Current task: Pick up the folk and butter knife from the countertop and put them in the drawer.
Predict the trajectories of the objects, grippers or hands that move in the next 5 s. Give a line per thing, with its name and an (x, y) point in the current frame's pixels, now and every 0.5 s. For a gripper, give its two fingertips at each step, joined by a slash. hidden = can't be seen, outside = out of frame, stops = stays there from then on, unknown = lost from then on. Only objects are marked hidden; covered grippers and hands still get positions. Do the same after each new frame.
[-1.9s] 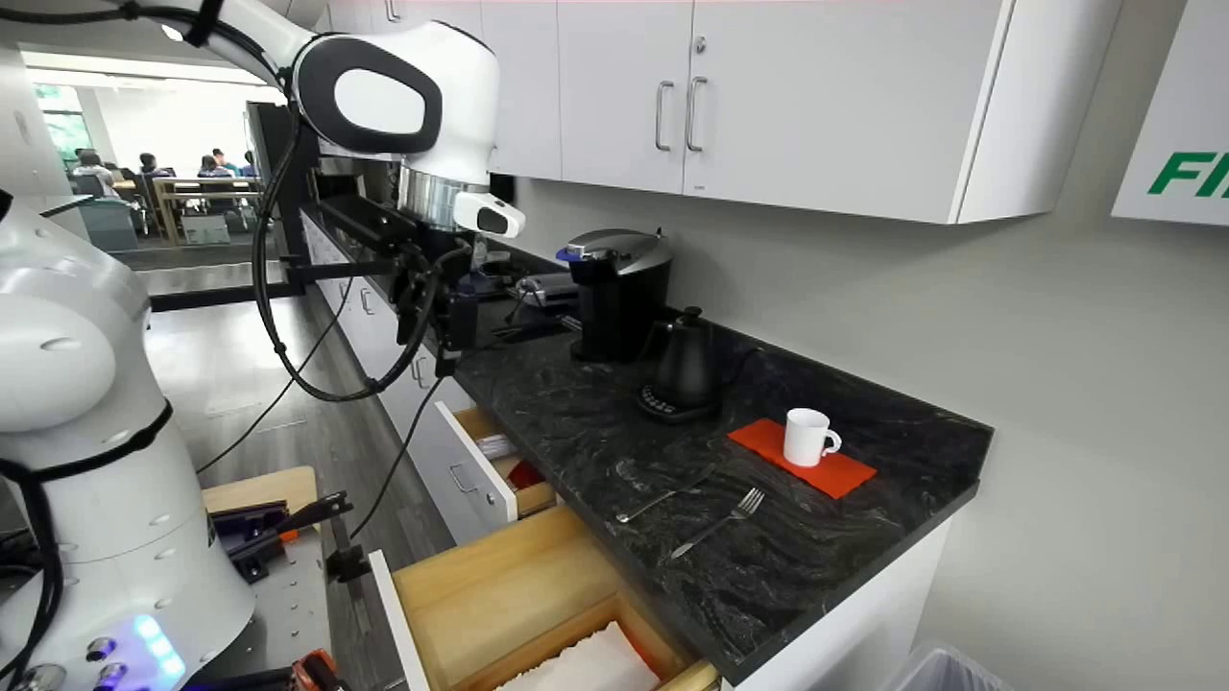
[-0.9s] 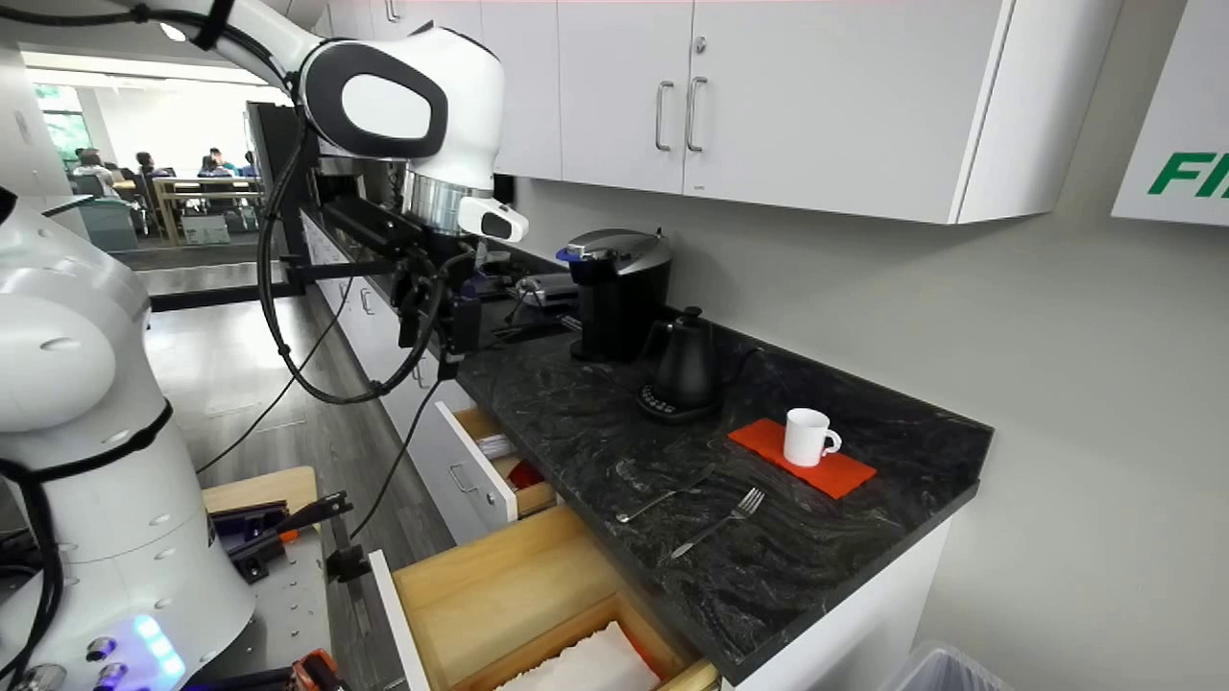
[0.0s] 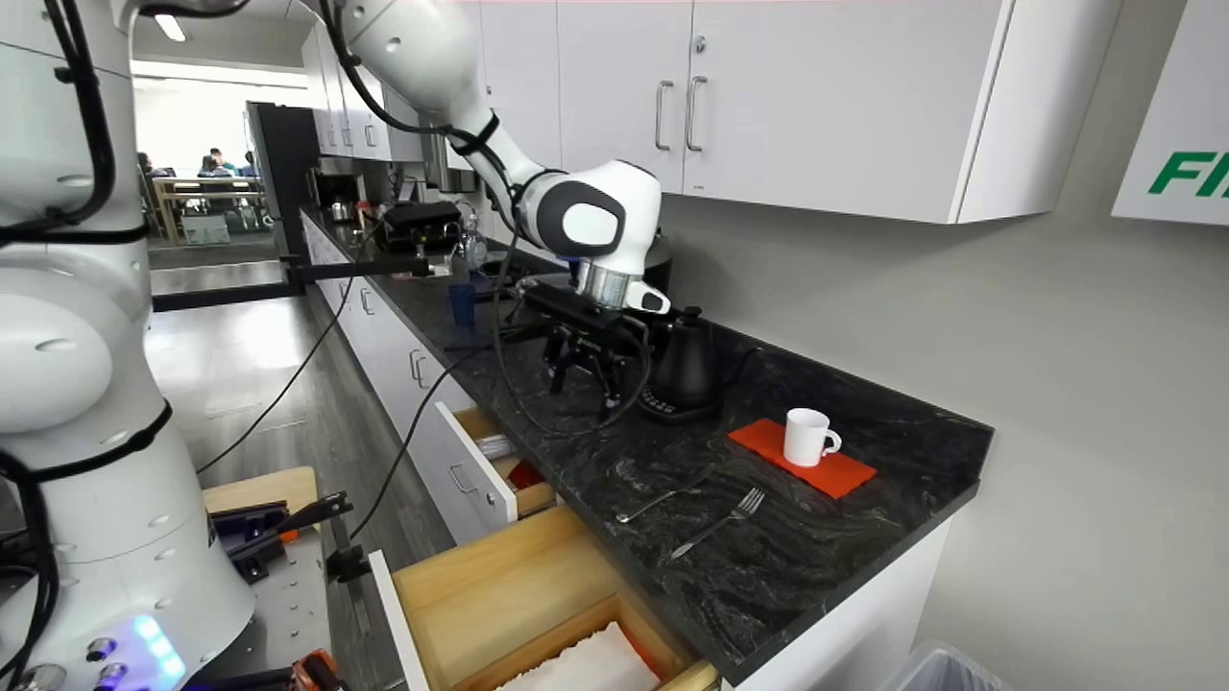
gripper: (599, 418)/(555, 395) (654, 430)/(616, 404) (668, 452)/(637, 424) (684, 475)/(659, 445) (675, 498)/(654, 466) (654, 501)/(631, 470) (651, 514)/(623, 482) (662, 518)/(632, 486) (659, 527)/(628, 498) (656, 523)/(640, 508) (658, 523)/(649, 515)

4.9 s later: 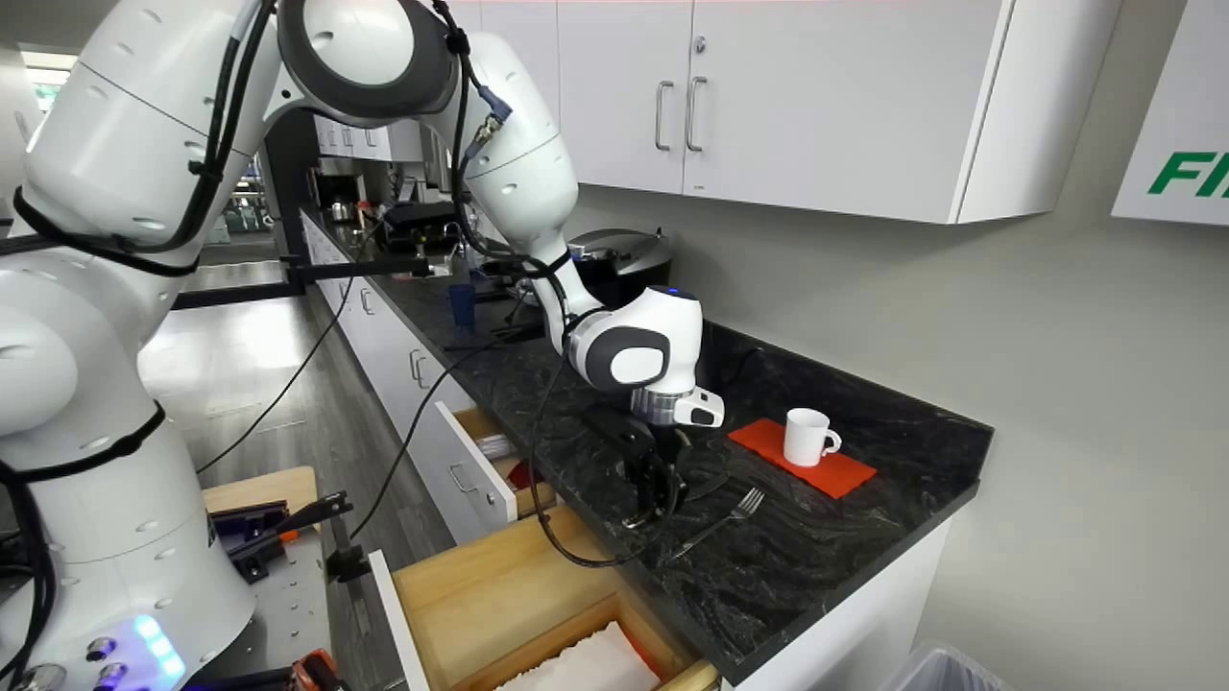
silver butter knife: (678, 501) (641, 510) (604, 519) (559, 537) (503, 579) (501, 596) (523, 606) (544, 614) (592, 689) stops
gripper: (656, 523)/(647, 514) (664, 507)/(657, 498) (613, 504)/(608, 492) (514, 549)/(511, 534) (452, 592)/(449, 575) (458, 609)/(454, 593) (481, 624)/(475, 608) (506, 635)/(499, 620) (523, 647)/(506, 611) (604, 587)/(569, 543) (646, 534)/(607, 500)

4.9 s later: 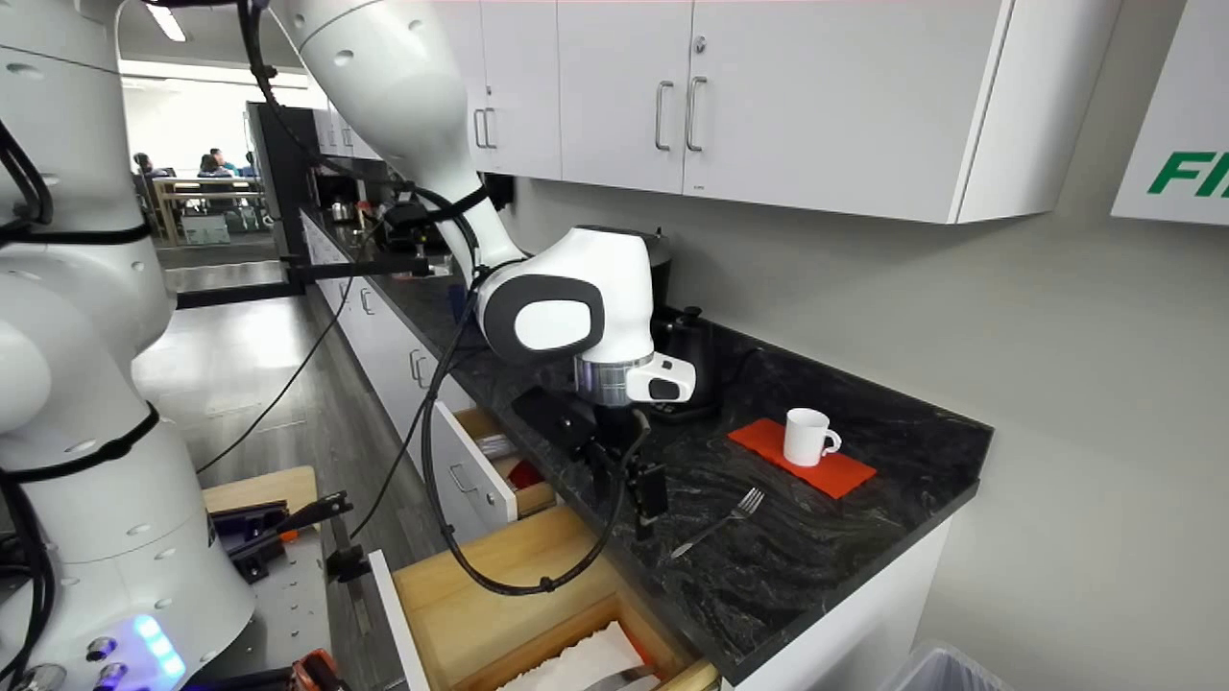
silver fork: (718, 522) (718, 522) (718, 522) (718, 522) (719, 523) (720, 524) (722, 526) (686, 524) (644, 521) (602, 518) (514, 560)
gripper: (644, 537)/(605, 503) (674, 505)/(636, 474) (717, 503)/(677, 473) (734, 520)/(694, 489) (728, 546)/(691, 514) (716, 546)/(698, 530) (709, 542)/(704, 537) (709, 543)/(705, 538) (682, 531)/(678, 526) (587, 522)/(584, 516) (476, 573)/(475, 565)

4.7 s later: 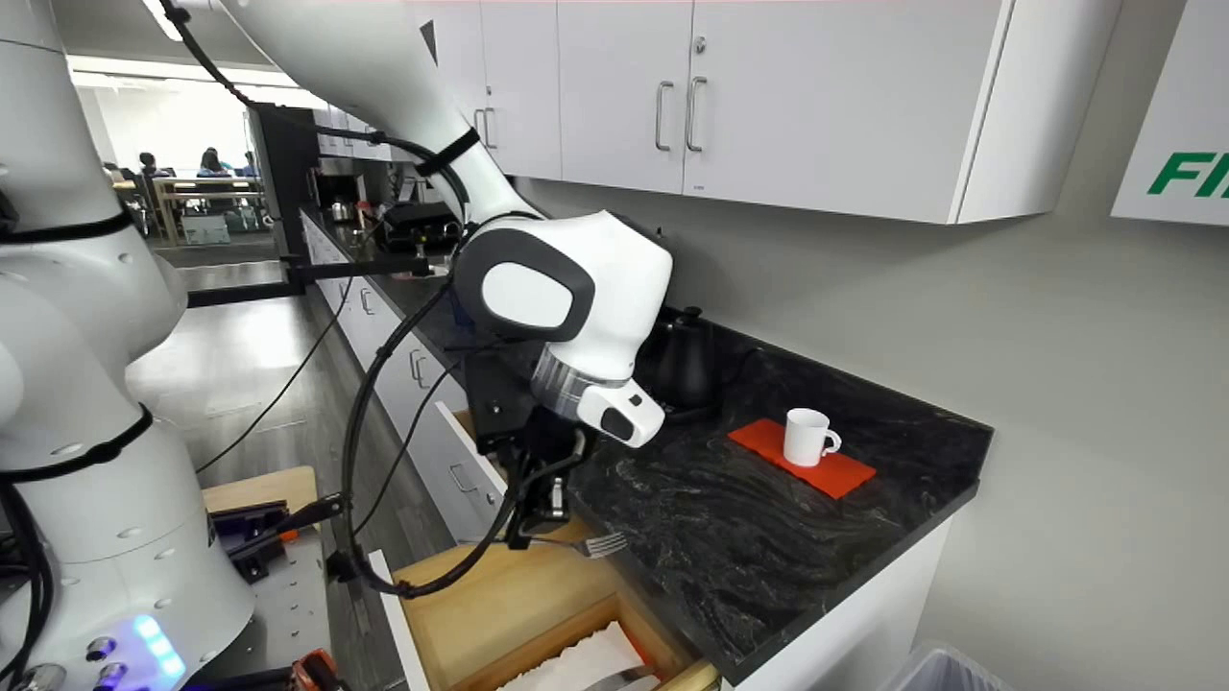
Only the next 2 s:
silver fork: (543, 541) (494, 576) (528, 603) (546, 613) (557, 620)
gripper: (521, 546)/(519, 539) (470, 581)/(468, 574) (504, 611)/(502, 604) (523, 632)/(519, 625) (541, 637)/(533, 623)

